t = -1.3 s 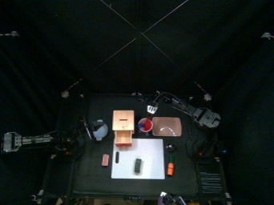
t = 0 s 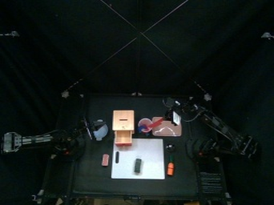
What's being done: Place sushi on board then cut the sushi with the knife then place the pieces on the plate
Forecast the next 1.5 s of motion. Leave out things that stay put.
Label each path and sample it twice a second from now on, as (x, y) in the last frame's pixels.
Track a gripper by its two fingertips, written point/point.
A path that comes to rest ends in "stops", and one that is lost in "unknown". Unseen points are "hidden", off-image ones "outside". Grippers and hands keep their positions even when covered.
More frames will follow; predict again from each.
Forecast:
red plastic knife: (157, 123) (152, 130) (147, 132) (146, 134)
left gripper: (105, 122)/(104, 125) (112, 125)/(110, 129) (126, 129)/(128, 140) (137, 130)/(139, 140)
right gripper: (162, 119)/(164, 120) (160, 128)/(160, 130) (155, 131)/(155, 133) (154, 132)/(154, 134)

